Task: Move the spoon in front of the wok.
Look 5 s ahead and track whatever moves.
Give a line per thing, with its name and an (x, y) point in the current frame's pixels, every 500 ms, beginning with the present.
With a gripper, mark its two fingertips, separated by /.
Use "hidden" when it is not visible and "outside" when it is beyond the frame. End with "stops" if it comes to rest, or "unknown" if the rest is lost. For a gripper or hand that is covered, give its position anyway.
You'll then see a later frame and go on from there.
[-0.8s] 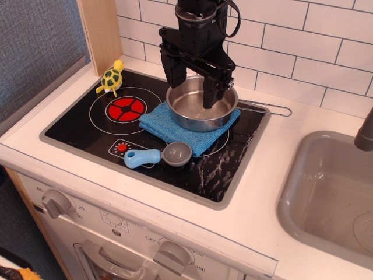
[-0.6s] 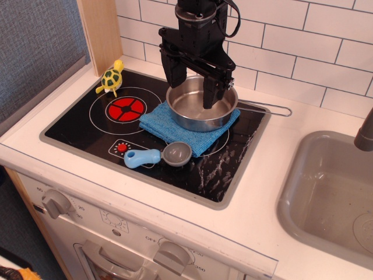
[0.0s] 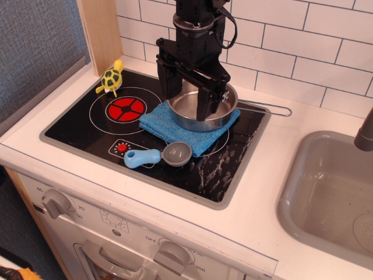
grey spoon with blue handle: (159, 156) (159, 156) (159, 156) (159, 156) (159, 156) (159, 156) (159, 156) (159, 156) (158, 156) (154, 151) (150, 146)
black robot gripper: (170, 99)/(202, 120) (159, 102)/(184, 127) (143, 110)/(181, 127) (143, 123)/(194, 121) (168, 161)/(208, 134) (162, 169)/(190, 137) (154, 175)/(173, 140) (144, 178)/(162, 144) (141, 182)/(159, 149) (141, 170)/(154, 147) (140, 159)/(149, 144)

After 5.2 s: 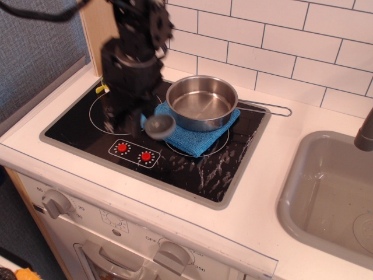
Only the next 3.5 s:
grey spoon with blue handle: (145, 121) (120, 70) (105, 74) (119, 86) (131, 91) (138, 93) stops
black robot gripper: (133, 134)/(146, 118) (109, 80)/(126, 70) (96, 79)/(115, 78) (112, 88)/(130, 89) (122, 91)/(142, 93) (120, 91)/(153, 96) (119, 84)/(157, 91) (117, 58)/(154, 62)

